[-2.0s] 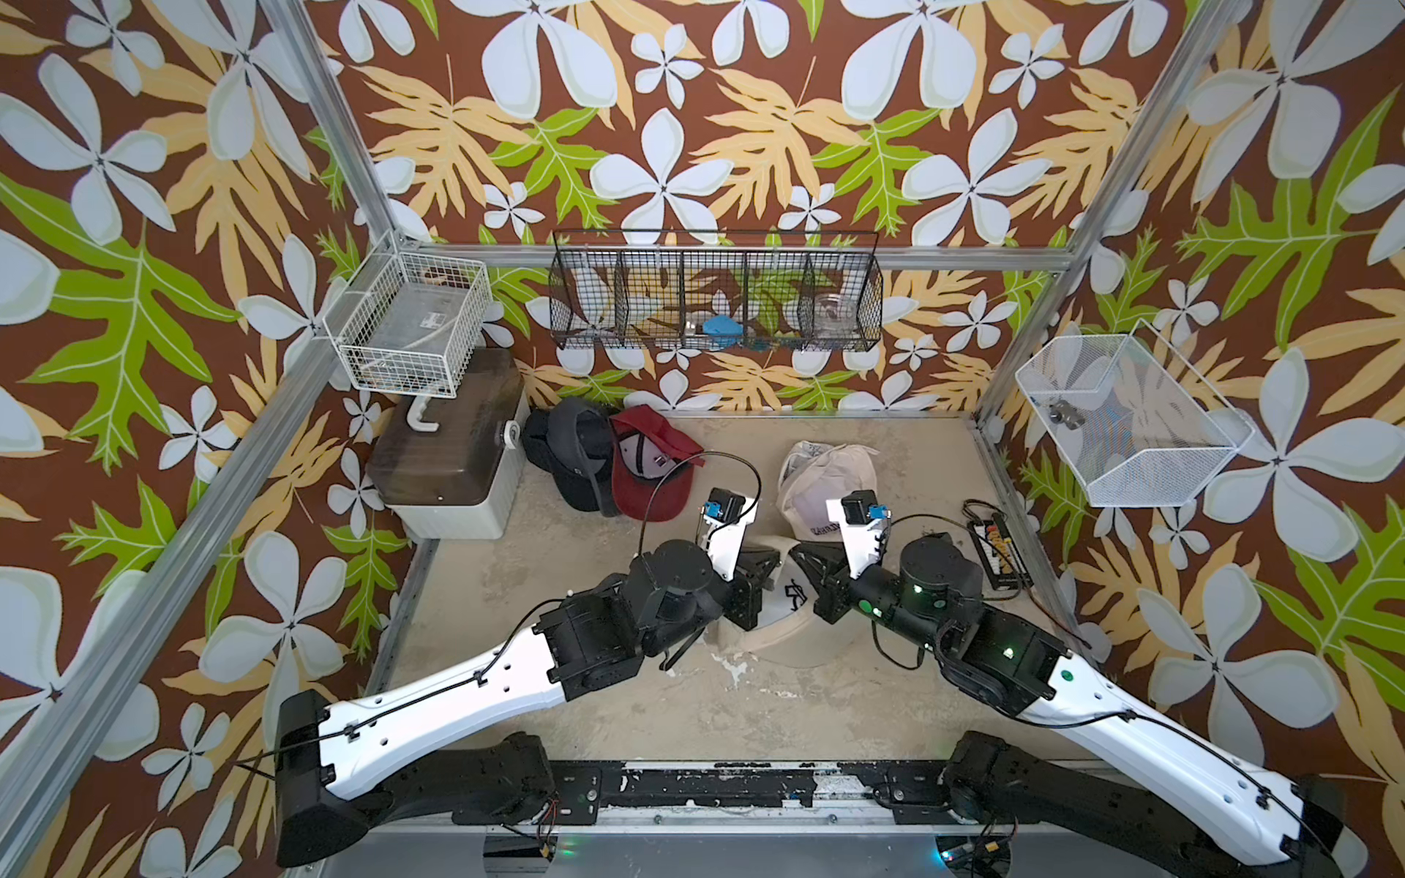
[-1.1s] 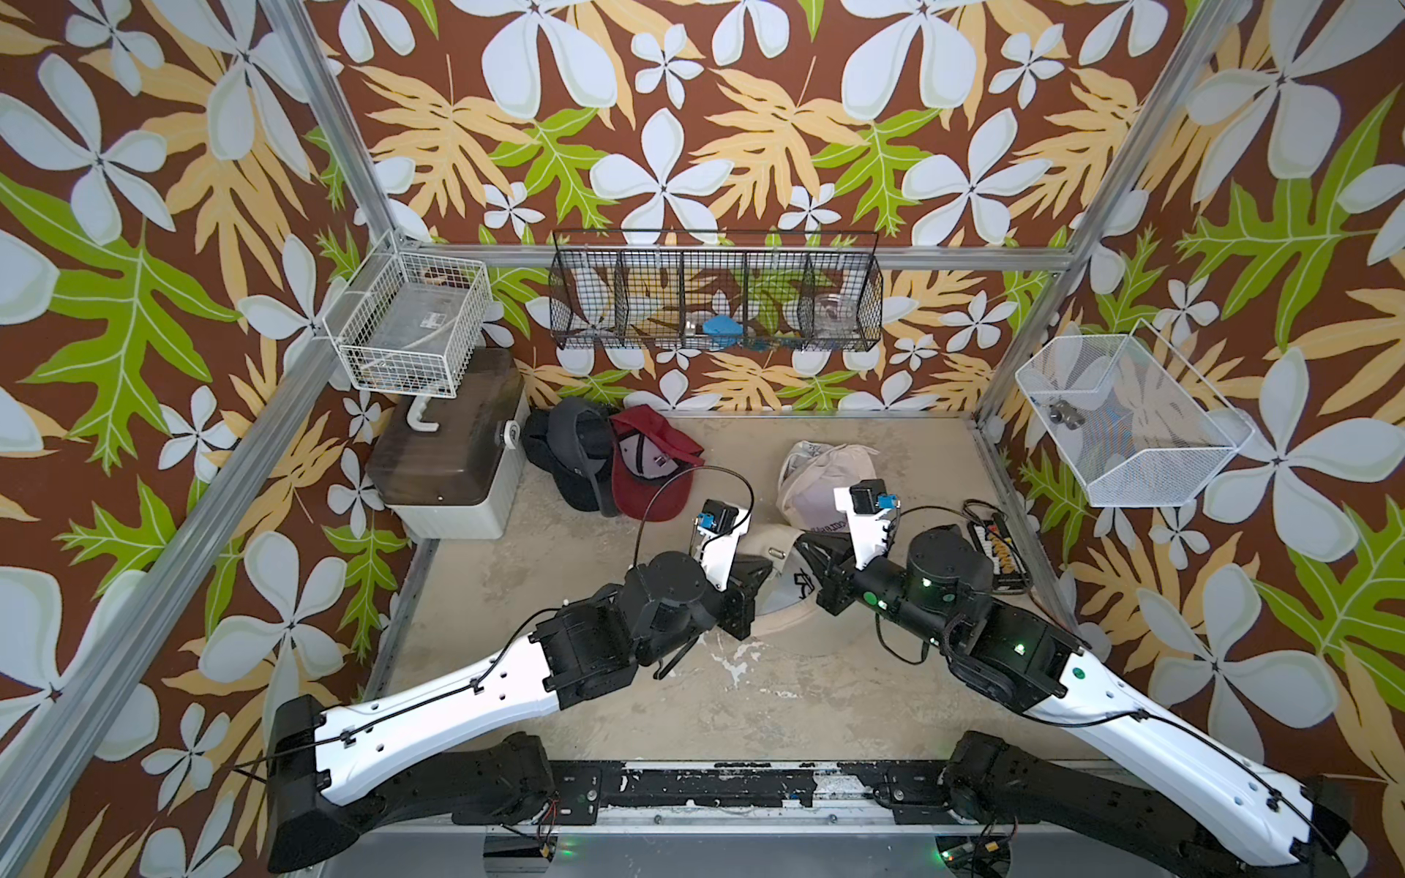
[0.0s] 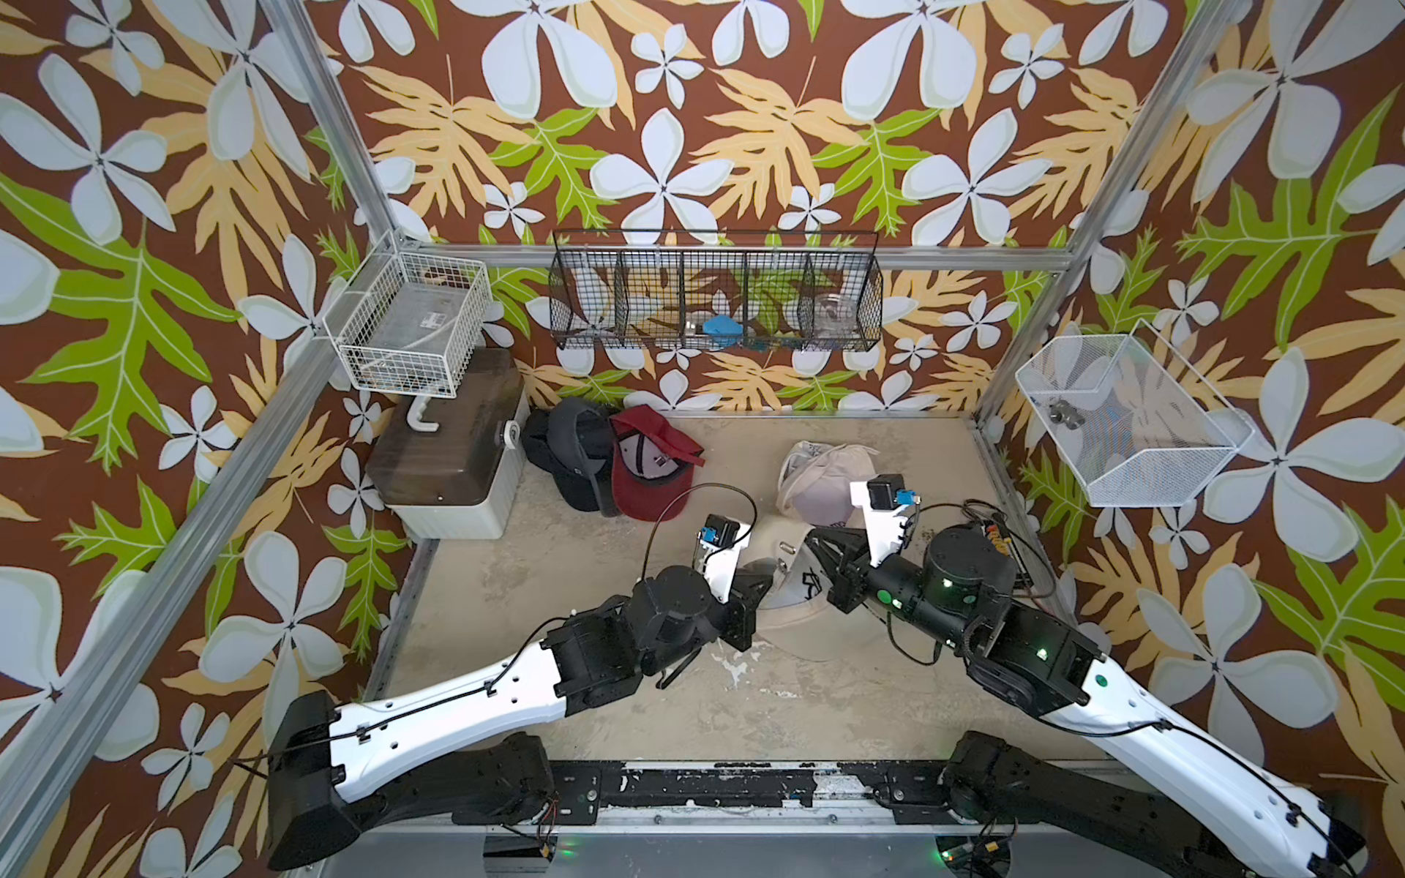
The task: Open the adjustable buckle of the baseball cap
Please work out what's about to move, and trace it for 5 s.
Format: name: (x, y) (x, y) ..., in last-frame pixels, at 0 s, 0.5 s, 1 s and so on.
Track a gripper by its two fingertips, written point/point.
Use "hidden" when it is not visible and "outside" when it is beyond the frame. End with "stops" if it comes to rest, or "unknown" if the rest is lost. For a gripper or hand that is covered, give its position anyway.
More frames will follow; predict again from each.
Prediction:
beige baseball cap: (790, 586) (794, 578) (800, 554) (807, 558) (813, 561) (814, 567) (813, 575) (808, 583) (802, 586) (791, 599) (781, 619)
robot's left gripper: (769, 579)/(771, 580) (760, 581)/(772, 587) (753, 595)/(777, 610) (768, 594)/(795, 611) (778, 576)/(807, 594) (790, 570)/(819, 588) (776, 554)/(806, 569) (761, 548)/(785, 558) (766, 549)/(772, 551) stops
robot's right gripper: (803, 532)/(804, 532) (806, 530)/(807, 529) (821, 485)/(822, 484) (824, 485)/(825, 485) (822, 497)/(823, 497) (817, 501)/(818, 501) (806, 511)/(808, 510) (799, 516)/(800, 516) (804, 515)/(805, 515) (808, 537)/(809, 537) (799, 559)/(800, 559)

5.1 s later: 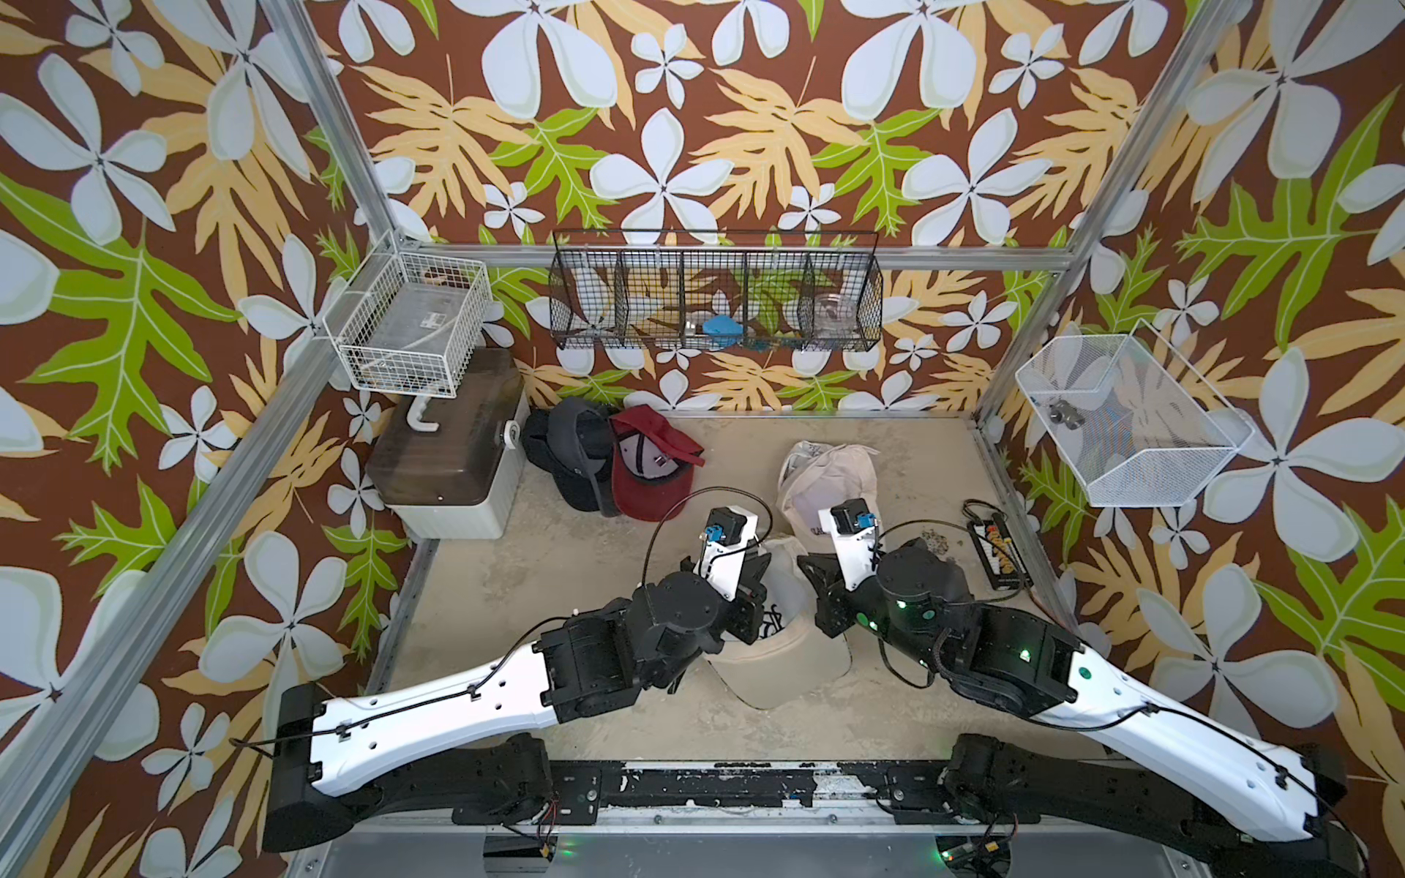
robot's left gripper: (767, 556)/(769, 557) (769, 565)/(771, 566) (777, 566)/(779, 568) (777, 569)/(779, 570) (783, 570)/(785, 572) (787, 574)/(789, 576) (793, 575)/(795, 577) (795, 580)/(797, 582) (796, 591)/(798, 592) stops
robot's right gripper: (799, 560)/(800, 559) (799, 566)/(810, 559) (775, 583)/(786, 574) (785, 576)/(797, 566) (785, 574)/(798, 564) (782, 580)/(795, 568) (783, 587)/(795, 574) (794, 571)/(805, 559) (785, 571)/(796, 559) (789, 569)/(791, 566) (804, 551)/(806, 549)

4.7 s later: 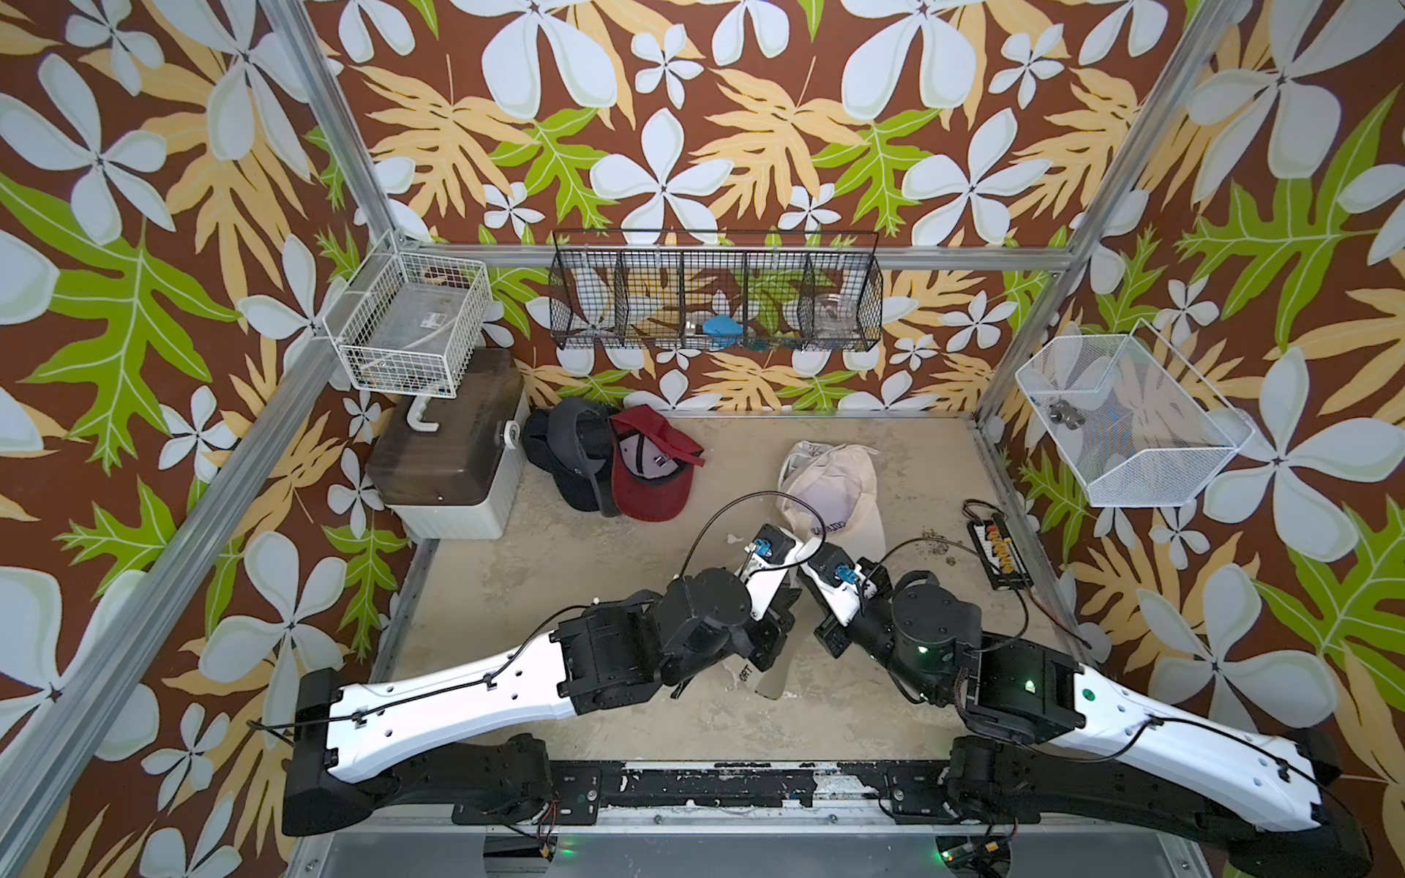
beige baseball cap: (786, 621) (788, 612) (790, 608) (789, 606) (785, 606) (750, 602) (708, 598) (688, 599) (700, 608) (714, 609) (717, 621)
robot's left gripper: (797, 592)/(799, 594) (795, 596)/(797, 598) (788, 596)/(790, 597) (780, 593)/(782, 595) (771, 593)/(773, 595) (715, 556)/(717, 558) (639, 535)/(641, 536) (634, 548)/(637, 549) (655, 556)/(657, 557) (670, 560)/(672, 561) (672, 560)/(674, 561)
robot's right gripper: (793, 565)/(795, 563) (806, 548)/(808, 546) (811, 540)/(813, 539) (812, 538)/(815, 536) (815, 536)/(817, 534) (761, 519)/(763, 517) (721, 514)/(722, 512) (731, 541)/(733, 539) (748, 556)/(749, 555) (762, 566)/(763, 564) (772, 580)/(773, 578)

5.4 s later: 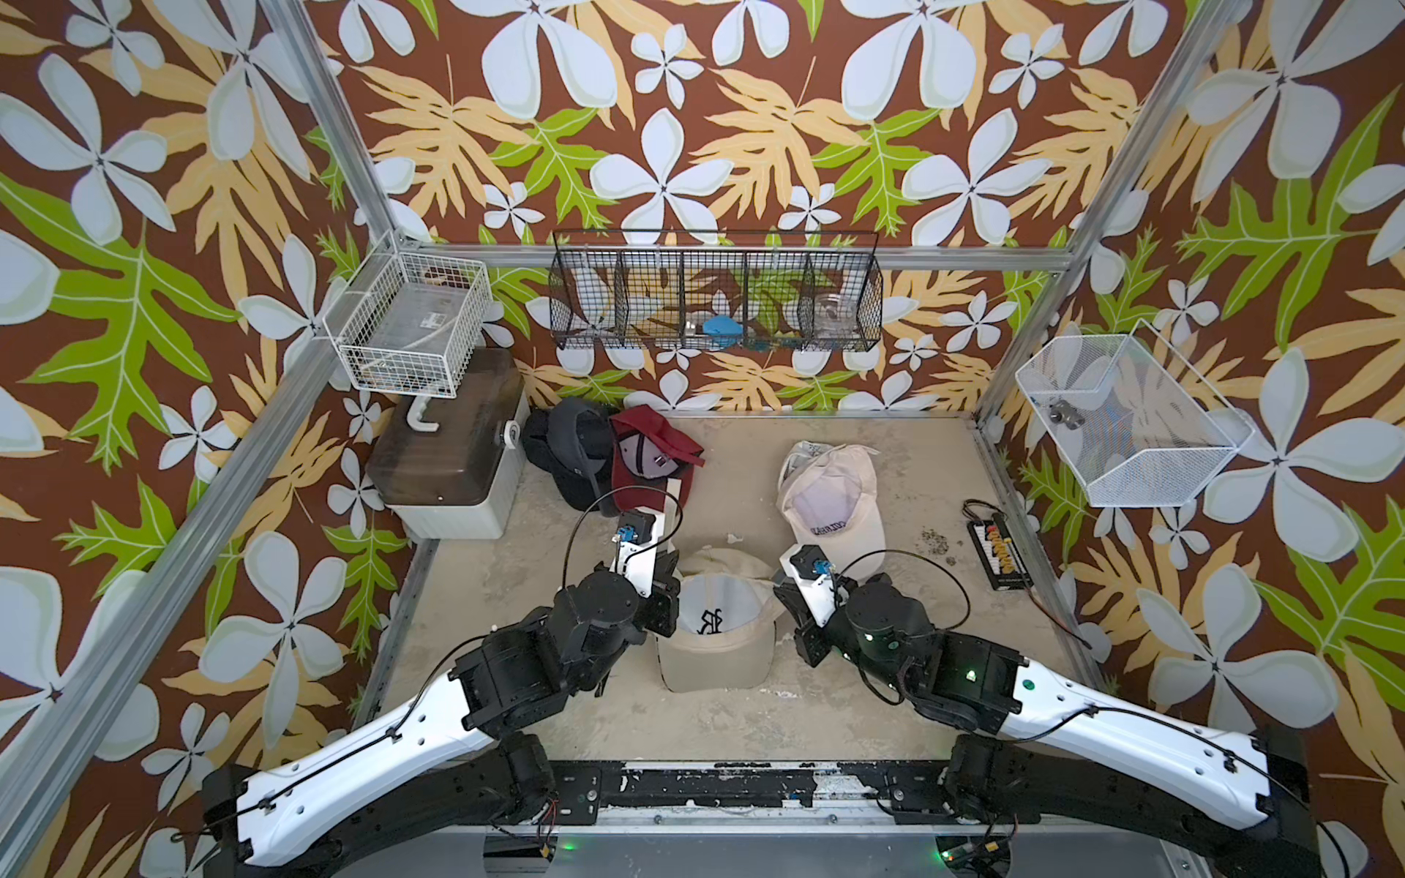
beige baseball cap: (720, 619) (724, 617) (724, 617) (694, 623) (689, 599) (684, 574) (677, 541) (661, 507) (647, 490) (644, 475) (630, 465)
robot's left gripper: (675, 554)/(677, 555) (686, 550)/(688, 551) (692, 530)/(693, 531) (700, 513)/(701, 514) (693, 487)/(695, 488) (684, 476)/(686, 476) (677, 443)/(679, 444) (653, 416)/(655, 417) (644, 390)/(646, 391) (630, 370)/(632, 371) (610, 361)/(612, 361)
robot's right gripper: (776, 590)/(777, 589) (790, 590)/(791, 588) (790, 591)/(801, 584) (797, 596)/(833, 573) (819, 583)/(860, 561) (845, 582)/(890, 561) (856, 588)/(901, 568) stops

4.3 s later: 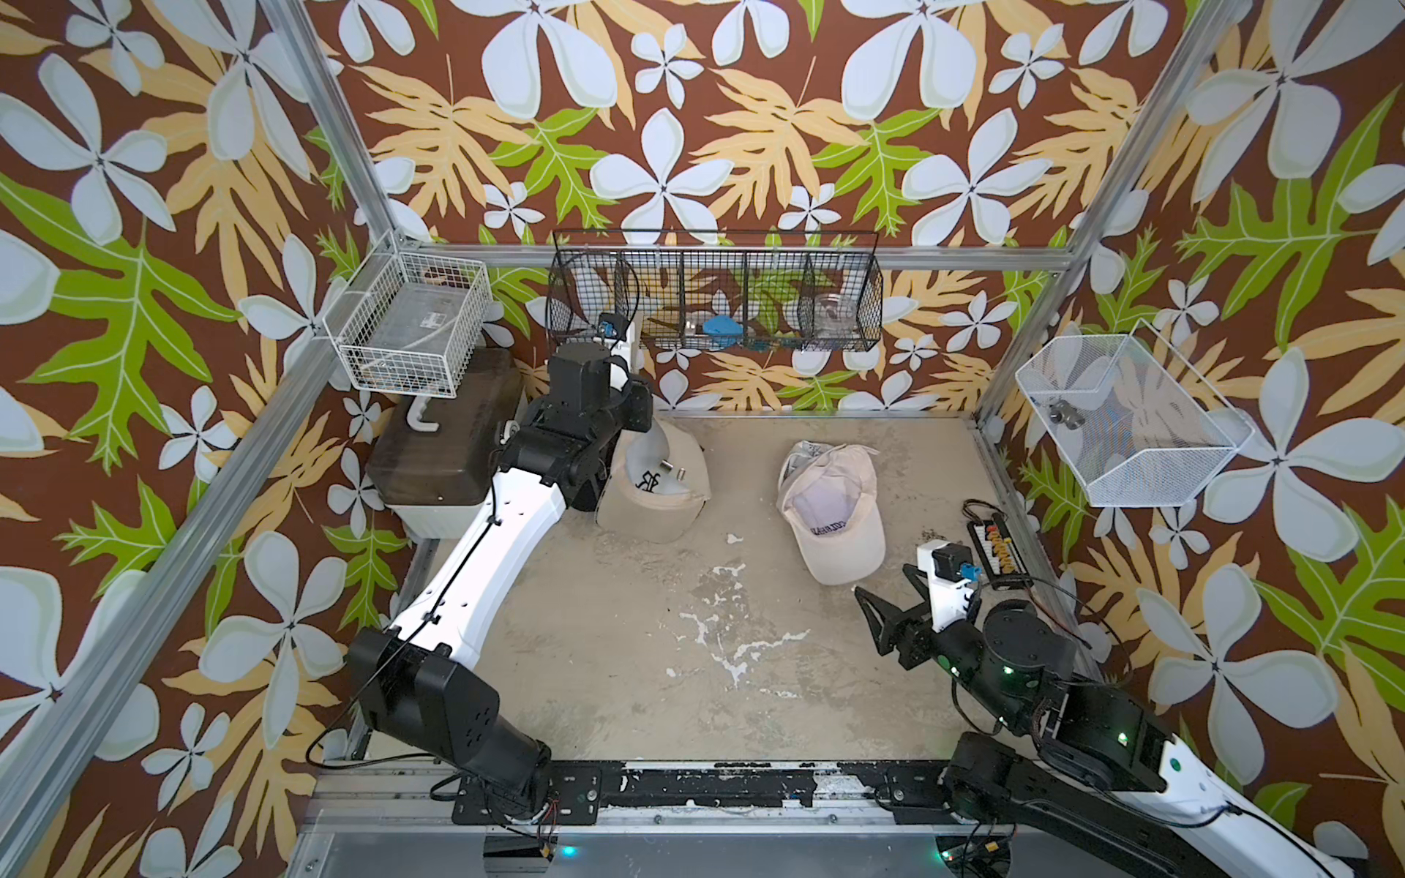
beige baseball cap: (650, 479) (636, 469) (622, 459) stops
robot's left gripper: (638, 379)/(640, 379) (618, 367)/(619, 367) (601, 355)/(603, 355) (563, 355)/(565, 355) (556, 382)/(558, 382) (540, 390)/(558, 387) (514, 376)/(563, 364) (528, 394)/(586, 382) (605, 455)/(658, 455) (651, 536)/(702, 546) (676, 547)/(726, 558)
robot's right gripper: (856, 590)/(901, 569) (855, 590)/(900, 569) (853, 591)/(898, 570) (853, 591)/(898, 570) (854, 591)/(899, 570) (853, 591)/(898, 570) (852, 591)/(897, 570) (851, 590)/(897, 569) (856, 582)/(906, 563) (863, 545)/(925, 529) (898, 515)/(954, 516)

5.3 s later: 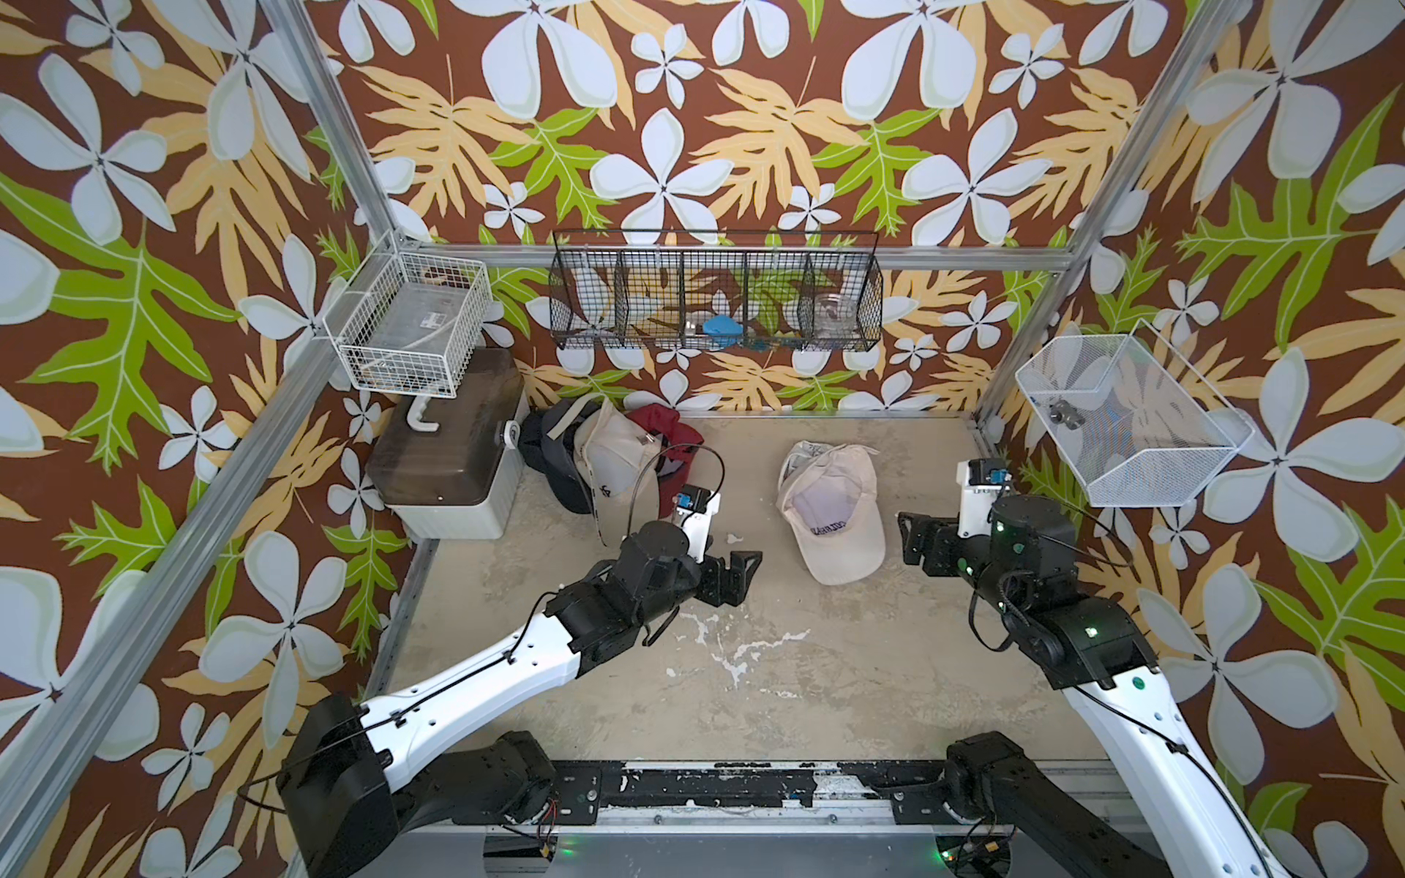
pale pink baseball cap: (830, 511) (830, 511) (830, 511) (831, 512) (832, 513) (831, 510) (830, 505) (811, 497) (789, 495) (768, 503) (744, 514)
robot's left gripper: (713, 540)/(760, 557) (780, 509)/(818, 528) (797, 476)/(831, 491) (795, 470)/(825, 482) (800, 468)/(826, 478) (800, 475)/(813, 480) (807, 464)/(808, 465) (820, 434)/(822, 435) (797, 428)/(800, 429) (755, 418)/(757, 419) (750, 428)/(753, 430)
robot's right gripper: (902, 517)/(957, 518) (917, 557)/(981, 558) (927, 566)/(990, 569) (930, 565)/(993, 568) (929, 566)/(992, 568) (929, 566)/(992, 568) (930, 566)/(993, 569) (931, 566)/(994, 569) (929, 567)/(991, 567) (885, 577)/(931, 561) (866, 572)/(902, 548)

